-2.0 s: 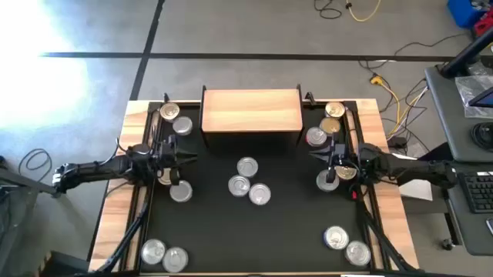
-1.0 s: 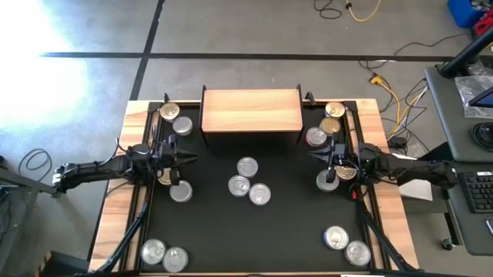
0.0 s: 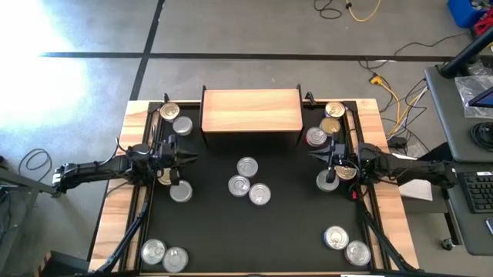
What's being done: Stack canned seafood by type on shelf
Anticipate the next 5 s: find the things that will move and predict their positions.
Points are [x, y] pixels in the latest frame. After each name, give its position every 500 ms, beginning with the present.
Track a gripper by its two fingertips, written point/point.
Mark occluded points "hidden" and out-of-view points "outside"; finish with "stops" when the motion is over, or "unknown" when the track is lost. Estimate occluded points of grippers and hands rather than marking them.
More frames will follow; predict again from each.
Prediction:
left gripper: [198, 155]/[198, 159] [198, 155]/[198, 159] [198, 155]/[198, 159] [199, 150]/[199, 154] [200, 159]/[199, 166] [201, 173]/[195, 184] [206, 172]/[204, 184] [214, 174]/[214, 188] [222, 181]/[219, 198] [230, 180]/[229, 198] [237, 178]/[236, 196]

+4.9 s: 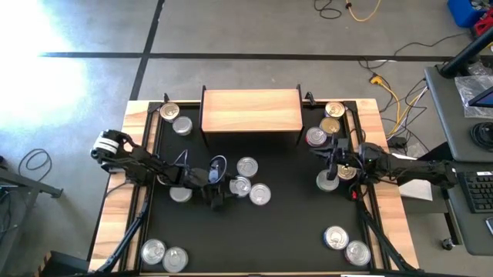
silver-topped seafood can: [240, 186] [240, 186] [246, 189] [258, 201] [259, 202] [260, 203] [260, 207] stops
silver pull-tab can: [260, 194] [260, 194] [266, 197] [280, 204] [281, 205] [282, 206] [283, 208] hidden hidden hidden hidden
left gripper: [237, 178]/[237, 195] [233, 179]/[232, 197] [242, 180]/[236, 199] [253, 191]/[248, 209] [254, 192]/[250, 210] [256, 193]/[252, 212] [255, 196]/[251, 214] [255, 198]/[252, 216] stops
right gripper: [309, 149]/[309, 152] [311, 139]/[310, 142] [292, 160]/[292, 164] [284, 176]/[287, 186] [273, 185]/[280, 197] [271, 187]/[277, 200] [267, 191]/[273, 203] [269, 194]/[275, 206] [275, 196]/[280, 209] [276, 197]/[282, 210] [272, 195]/[277, 207]

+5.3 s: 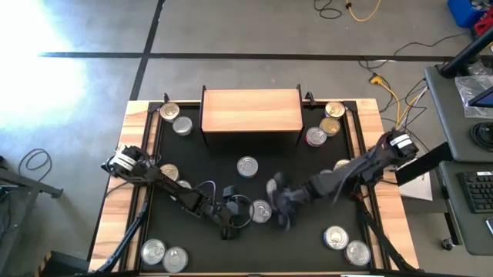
silver-topped seafood can: [260, 211] [260, 211] [257, 208] [255, 208] [254, 208] [253, 206] [253, 205] [253, 205] [253, 205] [252, 201] [249, 183]
left gripper: [255, 202]/[253, 220] [260, 201]/[257, 221] [257, 198]/[254, 219] [256, 197]/[253, 218] [256, 197]/[253, 218] [257, 196]/[254, 217] [258, 196]/[254, 217] [257, 195]/[254, 217] [257, 195]/[253, 217] [254, 191]/[254, 215] [249, 173]/[252, 197]
right gripper: [270, 194]/[274, 205] [271, 203]/[275, 215] [266, 200]/[269, 214] [265, 200]/[268, 214] [265, 200]/[268, 213] [262, 199]/[266, 212] [262, 199]/[266, 212] [262, 198]/[266, 211] [263, 198]/[266, 211] [262, 195]/[265, 209] [263, 179]/[265, 195]

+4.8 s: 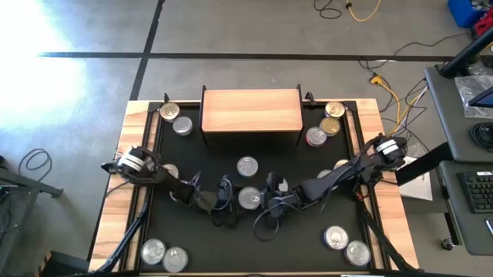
silver-topped seafood can: [250, 198] [248, 162] [257, 130] [256, 117] [254, 111] [252, 113] [253, 115] [260, 112] [263, 110] [284, 106] [285, 106]
left gripper: [251, 188]/[253, 211] [246, 151]/[251, 175] [257, 120]/[262, 141] [256, 108]/[264, 127] [253, 104]/[263, 122] [250, 104]/[262, 126] [247, 107]/[259, 131] [246, 116]/[251, 138] [240, 129]/[240, 156] [242, 140]/[248, 162] [250, 146]/[257, 168]
right gripper: [260, 192]/[263, 207] [267, 161]/[267, 176] [260, 129]/[262, 148] [253, 110]/[255, 130] [248, 103]/[250, 123] [247, 104]/[250, 124] [248, 106]/[252, 125] [256, 102]/[257, 121] [260, 101]/[260, 120] [280, 97]/[278, 116] [280, 97]/[278, 115]

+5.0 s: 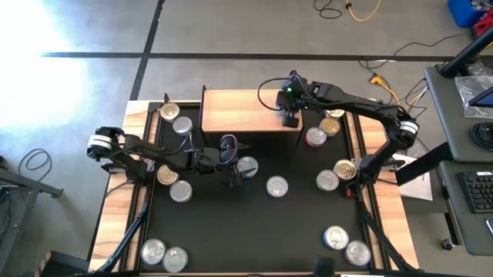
silver-topped seafood can: [285, 106] [284, 105] [283, 104] [282, 103] [283, 102] [281, 99] stops
left gripper: [250, 146]/[257, 168] [250, 146]/[256, 168] [249, 145]/[255, 167] [249, 145]/[255, 167] [249, 145]/[255, 167] [249, 145]/[255, 167] [247, 145]/[253, 168] [246, 150]/[253, 173] [248, 161]/[245, 188] [243, 183]/[235, 212] [222, 202]/[212, 231]
right gripper: [280, 97]/[278, 115] [280, 96]/[278, 114] [280, 95]/[277, 113] [280, 94]/[277, 112] [280, 93]/[277, 112] [278, 90]/[275, 108] [279, 89]/[276, 108] [280, 87]/[276, 109] [278, 106]/[276, 130] [284, 152]/[283, 176] [279, 192]/[281, 214]

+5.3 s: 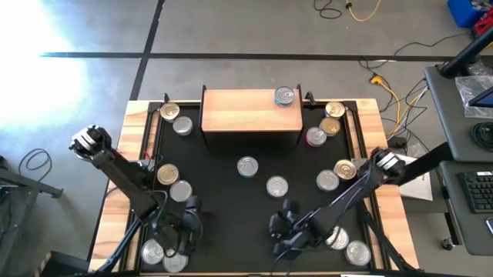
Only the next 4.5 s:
plain silver can: [176, 259] [176, 259] [176, 259] [176, 259] [180, 257] [195, 247] stops
left gripper: [206, 213]/[196, 242] [199, 224]/[185, 247] [192, 235]/[174, 253] [185, 246]/[163, 259] [185, 246]/[168, 261] [202, 237]/[184, 253] [195, 238]/[178, 253] [178, 241]/[159, 256] [194, 236]/[176, 254] [205, 235]/[187, 255]
right gripper: [273, 215]/[278, 234] [268, 213]/[273, 232] [263, 212]/[268, 230] [257, 211]/[263, 229] [255, 209]/[262, 227] [257, 214]/[264, 232] [261, 223]/[268, 240] [261, 221]/[268, 238] [264, 226]/[271, 243] [267, 233]/[275, 251]

